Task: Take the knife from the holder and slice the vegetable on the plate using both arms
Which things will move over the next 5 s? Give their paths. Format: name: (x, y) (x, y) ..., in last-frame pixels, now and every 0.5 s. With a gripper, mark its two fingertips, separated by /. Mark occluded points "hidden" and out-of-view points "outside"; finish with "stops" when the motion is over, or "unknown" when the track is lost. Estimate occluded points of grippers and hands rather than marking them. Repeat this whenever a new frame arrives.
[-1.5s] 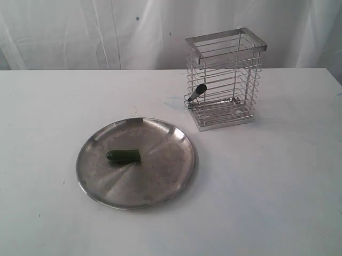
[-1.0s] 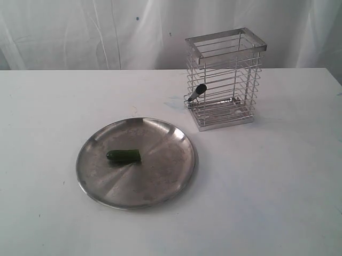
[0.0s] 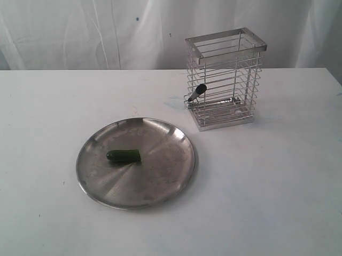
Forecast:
wire knife holder: (224, 79) (224, 79) (224, 79) (224, 79) (224, 79) (224, 79) (224, 79) (224, 79) (221, 78) (210, 77) (203, 75)
robot's right gripper: outside outside (267, 34)/(292, 40) (296, 109)/(324, 116) (232, 109)/(251, 122) (196, 74)/(213, 88) (184, 88)/(202, 100) (188, 88)/(205, 99) (186, 92)/(202, 103) (194, 90)/(205, 95) (199, 81)/(208, 82)

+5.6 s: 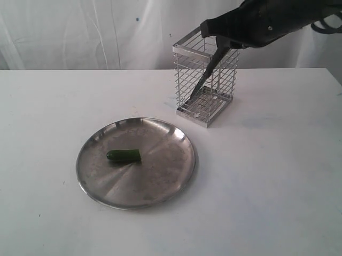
black knife: (208, 71) (187, 105) (165, 138) (143, 172) (142, 168) (141, 165) (141, 162) (144, 161) stops
robot's left gripper: outside outside outside outside outside outside outside outside outside outside outside/(9, 152)
robot's right gripper: (217, 45)/(227, 45) (226, 38)/(238, 37) (161, 74)/(172, 69) (150, 127)/(159, 122) (152, 175)/(160, 168) (159, 198)/(167, 191) (159, 199)/(168, 193) (162, 198)/(171, 193) (160, 192)/(169, 188) (161, 193)/(170, 189) (162, 198)/(171, 194)

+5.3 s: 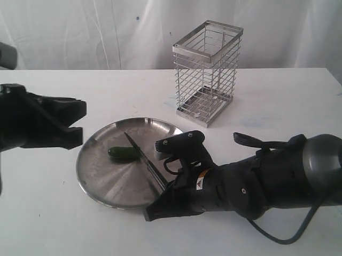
black knife: (147, 161) (145, 161) (142, 156) (141, 156) (148, 157) (152, 153) (158, 150) (156, 134) (156, 133) (154, 144) (152, 156)
green cucumber: (124, 153) (124, 153) (124, 153) (124, 153) (124, 153) (124, 154) (125, 154) (125, 156) (123, 146) (121, 151) (119, 157)
robot's left gripper: (67, 106)/(79, 108) (89, 113)/(107, 117) (88, 114)/(106, 118) (86, 117)/(105, 121) (85, 120)/(103, 124) (84, 120)/(103, 124) (96, 132)/(114, 153) (116, 138)/(126, 159) (111, 142)/(124, 151) (101, 162)/(121, 173) (85, 139)/(108, 152)
robot's right gripper: (163, 200)/(172, 196) (162, 197)/(171, 192) (161, 194)/(170, 190) (156, 188)/(165, 183) (165, 188)/(174, 183) (164, 183)/(173, 179) (170, 183)/(180, 180) (168, 161)/(178, 158) (168, 163)/(178, 161) (172, 181)/(181, 176) (173, 185)/(182, 178)

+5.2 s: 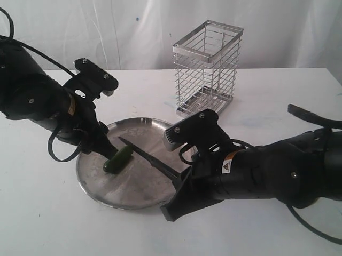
robot's left gripper: (83, 128)/(106, 142) (82, 128)/(106, 142) (84, 127)/(108, 141) (85, 126)/(108, 140) (85, 126)/(109, 140) (86, 126)/(109, 139) (86, 126)/(109, 139) (86, 126)/(109, 139) (107, 132)/(122, 140) (123, 136)/(137, 142) (136, 136)/(137, 137)
robot's right gripper: (173, 188)/(182, 181) (174, 192)/(182, 185) (172, 187)/(180, 180) (173, 191)/(181, 184) (171, 187)/(180, 181) (168, 182)/(176, 176) (169, 187)/(177, 180) (171, 196)/(179, 189) (169, 193)/(177, 186) stops

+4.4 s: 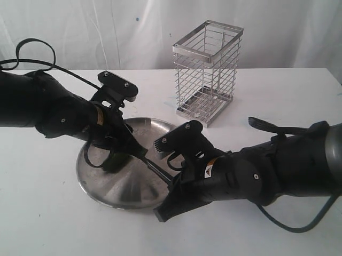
black knife: (148, 163) (148, 163) (148, 167) (146, 166) (144, 165) (143, 164) (140, 163) (139, 163) (139, 162) (137, 158) (138, 153)
green cucumber: (116, 160) (116, 160) (117, 163) (116, 162) (116, 161) (115, 161) (114, 160) (113, 161) (112, 161) (111, 159) (106, 158)
robot's left gripper: (121, 135)/(135, 141) (133, 138)/(135, 138) (141, 149)/(143, 150) (129, 123)/(131, 124) (120, 134)/(121, 134) (119, 136)/(120, 137) (119, 137)/(121, 137) (127, 140)/(129, 140) (128, 147)/(130, 148) (120, 122)/(122, 122) (116, 126)/(118, 127)
robot's right gripper: (169, 193)/(177, 186) (169, 193)/(177, 187) (170, 196)/(178, 189) (170, 195)/(178, 188) (170, 195)/(178, 188) (163, 193)/(171, 186) (159, 194)/(166, 188) (158, 194)/(166, 187) (159, 193)/(166, 187) (158, 192)/(166, 186) (155, 178)/(163, 172)

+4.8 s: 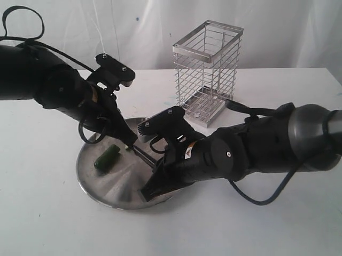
black knife: (138, 151) (136, 155) (136, 155) (136, 156) (136, 156) (135, 157) (135, 158) (136, 160) (137, 162) stops
robot's left gripper: (118, 124)/(119, 125) (116, 127)/(117, 128) (116, 127)/(117, 128) (116, 127)/(117, 128) (115, 127)/(117, 128) (115, 127)/(117, 128) (115, 128)/(117, 129) (117, 135)/(119, 136) (124, 149)/(125, 150) (120, 118)/(122, 119) (110, 133)/(112, 133)
robot's right gripper: (155, 178)/(163, 172) (156, 182)/(164, 176) (157, 186)/(165, 179) (157, 184)/(165, 177) (156, 183)/(164, 176) (156, 183)/(164, 176) (157, 184)/(164, 177) (157, 185)/(165, 178) stops

